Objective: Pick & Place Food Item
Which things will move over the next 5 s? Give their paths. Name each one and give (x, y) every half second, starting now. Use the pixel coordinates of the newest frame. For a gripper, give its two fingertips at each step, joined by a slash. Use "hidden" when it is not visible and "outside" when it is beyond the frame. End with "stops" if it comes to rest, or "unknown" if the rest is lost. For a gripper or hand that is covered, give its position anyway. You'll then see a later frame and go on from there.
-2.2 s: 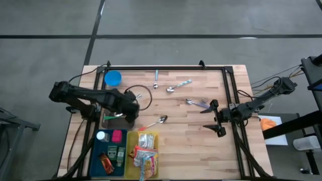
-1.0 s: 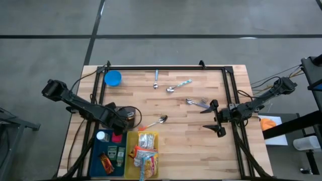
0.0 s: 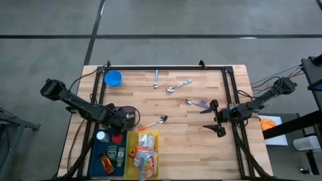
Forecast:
robot's left gripper: (118, 117)/(120, 123) (120, 115)/(122, 121) (130, 107)/(133, 113) (147, 108)/(150, 114) (157, 114)/(159, 119) (158, 118)/(159, 123) (157, 118)/(158, 123) (156, 118)/(158, 123) (157, 119)/(157, 121) stops

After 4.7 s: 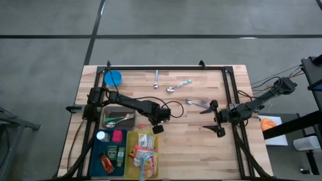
orange-handled spoon: (153, 123) (153, 119) (151, 116) (144, 108) (144, 107) (147, 105) (141, 103) (123, 111) (119, 114) (117, 117) (118, 118)
robot's left gripper: (157, 119)/(157, 120) (157, 117)/(157, 117) (155, 114)/(155, 114) (147, 105)/(147, 105) (148, 103)/(148, 103) (150, 103)/(150, 103) (144, 99)/(144, 99) (127, 109)/(127, 109) (122, 113)/(122, 113) (121, 116)/(121, 116) (123, 113)/(124, 116)

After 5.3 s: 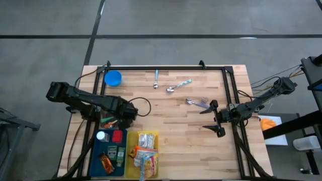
robot's left gripper: (123, 112)/(125, 117) (128, 109)/(130, 114) (144, 89)/(150, 92) (156, 85)/(161, 86) (156, 86)/(161, 87) (156, 84)/(161, 86) (156, 81)/(161, 83) (156, 82)/(161, 84) (157, 87)/(162, 89) (156, 86)/(161, 88) (154, 81)/(159, 83)

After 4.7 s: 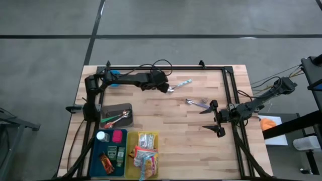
light-blue-handled spoon: hidden hidden (156, 80) (156, 80) (156, 81) (154, 93) (153, 100) stops
robot's left gripper: (155, 81)/(160, 83) (154, 82)/(159, 83) (154, 85)/(159, 86) (155, 86)/(158, 87) (154, 88)/(157, 89) (149, 102)/(152, 104) (147, 107)/(150, 109) (147, 107)/(151, 109) (147, 105)/(153, 110) (147, 100)/(153, 105) (149, 101)/(153, 104)

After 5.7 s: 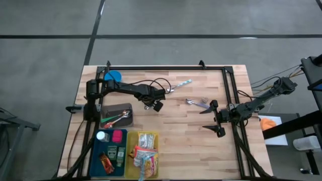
light-blue-handled spoon: (151, 100) (152, 99) (147, 98) (130, 107) (117, 120) (118, 123) stops
robot's left gripper: (150, 102)/(150, 102) (152, 101)/(152, 101) (148, 97)/(148, 97) (130, 104)/(130, 104) (117, 115)/(117, 116) (118, 122)/(118, 122) (118, 121)/(121, 124) (120, 118)/(124, 122) (137, 100)/(142, 103) (156, 93)/(160, 92) (168, 95)/(172, 94)

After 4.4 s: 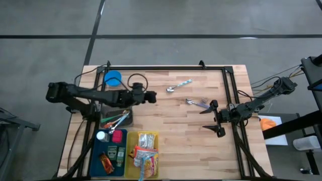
robot's left gripper: (152, 93)/(156, 93) (166, 94)/(170, 94) (166, 95)/(171, 94) (166, 93)/(170, 92) (167, 91)/(171, 90) (168, 89)/(170, 88) (168, 89)/(169, 88) (168, 90)/(170, 90) (170, 91)/(170, 91) stops

